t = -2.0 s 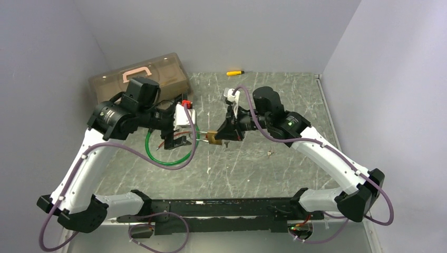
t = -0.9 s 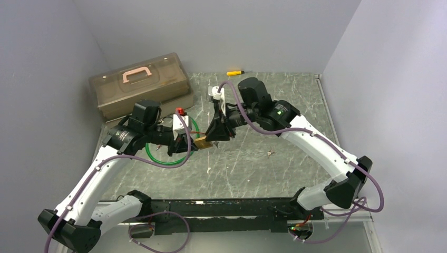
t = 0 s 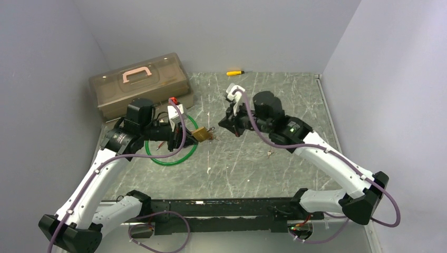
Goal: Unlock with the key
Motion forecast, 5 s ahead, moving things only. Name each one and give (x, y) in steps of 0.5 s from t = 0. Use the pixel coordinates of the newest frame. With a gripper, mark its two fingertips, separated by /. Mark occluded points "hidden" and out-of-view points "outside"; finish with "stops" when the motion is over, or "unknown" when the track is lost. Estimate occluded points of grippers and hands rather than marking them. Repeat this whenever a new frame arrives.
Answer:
robot's left gripper: (198, 141)/(198, 141) (198, 138)/(198, 138) (198, 139)/(198, 139) (195, 141)/(196, 142) (195, 141)/(195, 141) (194, 144)/(194, 145) (195, 144)/(195, 144) (195, 144)/(195, 144) (192, 142)/(192, 142) (187, 135)/(187, 135) (183, 132)/(183, 132)
robot's right gripper: (219, 123)/(219, 123) (222, 111)/(222, 111) (211, 120)/(211, 119) (207, 122)/(207, 122) (228, 107)/(234, 101) (218, 130)/(218, 123) (211, 134)/(211, 130) (208, 134)/(208, 133) (206, 132)/(206, 132) (202, 129)/(202, 129) (200, 128)/(200, 128)

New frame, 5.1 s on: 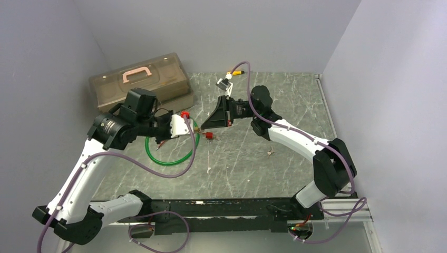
brass padlock: (193, 130) (195, 129) (197, 130) (198, 132) (205, 132) (222, 131) (239, 132) (234, 142) (232, 146) stops
small silver key with ring: (204, 129) (208, 128) (211, 130) (212, 135) (217, 136) hidden hidden hidden (242, 156) stops
robot's left gripper: (183, 132)/(183, 132) (186, 125)/(186, 126) (190, 129)/(190, 129) (190, 131)/(190, 132) (185, 114)/(187, 140) (177, 119)/(184, 141) (173, 130)/(181, 149) (171, 129)/(180, 148) (170, 130)/(179, 149) (167, 131)/(178, 147) (150, 127)/(166, 134)
robot's right gripper: (200, 128)/(200, 128) (208, 125)/(208, 122) (207, 137)/(205, 120) (199, 132)/(199, 130) (208, 126)/(209, 125) (222, 132)/(223, 131) (238, 133)/(240, 132) (231, 151)/(233, 149) (232, 153)/(239, 151) (237, 140)/(254, 137) (294, 115)/(311, 126)

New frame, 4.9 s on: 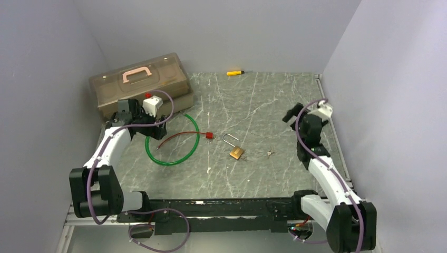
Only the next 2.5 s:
robot's left gripper: (150, 125)/(166, 133) (150, 125)/(167, 130) (145, 128)/(163, 133) (147, 125)/(165, 131) (142, 120)/(161, 124) (142, 120)/(161, 125)
robot's right gripper: (289, 111)/(306, 121) (316, 125)/(332, 139) (309, 124)/(326, 136) (285, 126)/(304, 130) stops

